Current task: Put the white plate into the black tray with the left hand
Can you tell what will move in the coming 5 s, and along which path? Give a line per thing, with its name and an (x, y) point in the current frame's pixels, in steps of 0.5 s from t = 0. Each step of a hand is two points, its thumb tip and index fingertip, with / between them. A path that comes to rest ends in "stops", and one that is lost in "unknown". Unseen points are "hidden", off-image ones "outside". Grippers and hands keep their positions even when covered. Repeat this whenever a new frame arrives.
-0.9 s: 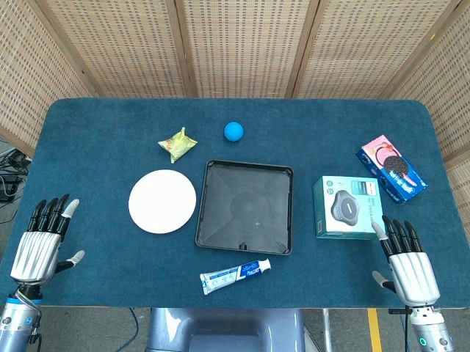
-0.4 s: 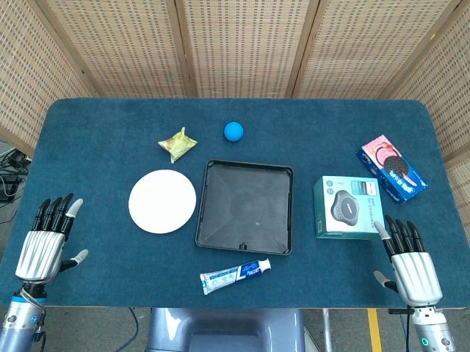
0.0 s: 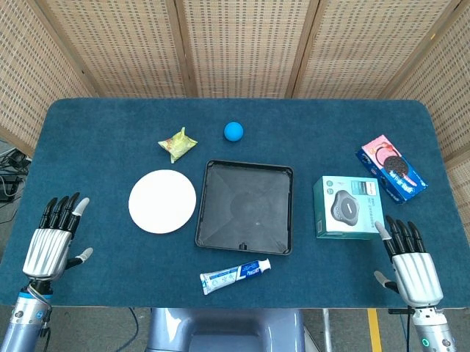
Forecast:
white round plate: (162, 202) (162, 202) (162, 202) (162, 202) (162, 202) (162, 202) (163, 201) (165, 199) (165, 198) (167, 197) (169, 192)
left robot hand: (91, 250)/(87, 199) (111, 239)/(116, 212) (128, 232)/(131, 215) (134, 234)/(138, 217) (140, 233)/(144, 218) (146, 231)/(149, 217) (148, 229)/(152, 217) (151, 225)/(154, 217) (151, 224)/(154, 217) (154, 219)/(156, 213) (159, 207)/(162, 200)

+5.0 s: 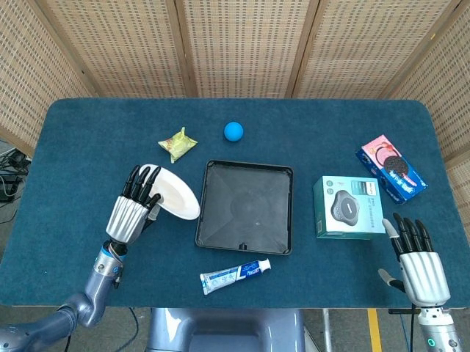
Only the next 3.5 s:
white round plate: (169, 192) (183, 180) (215, 185) (244, 192) (248, 197) (250, 200) stops
left robot hand: (159, 207)/(162, 200) (170, 198)/(173, 191) (203, 199)/(207, 193) (234, 205)/(238, 200) (229, 213)/(246, 191) (222, 219)/(245, 186) (188, 222)/(205, 184) (131, 235)/(140, 188)
right robot hand: (380, 271)/(384, 220) (385, 268)/(391, 218) (396, 264)/(406, 213) (405, 260)/(419, 210) (403, 260)/(416, 210) (401, 261)/(414, 210) (399, 263)/(411, 212) (394, 265)/(402, 214)

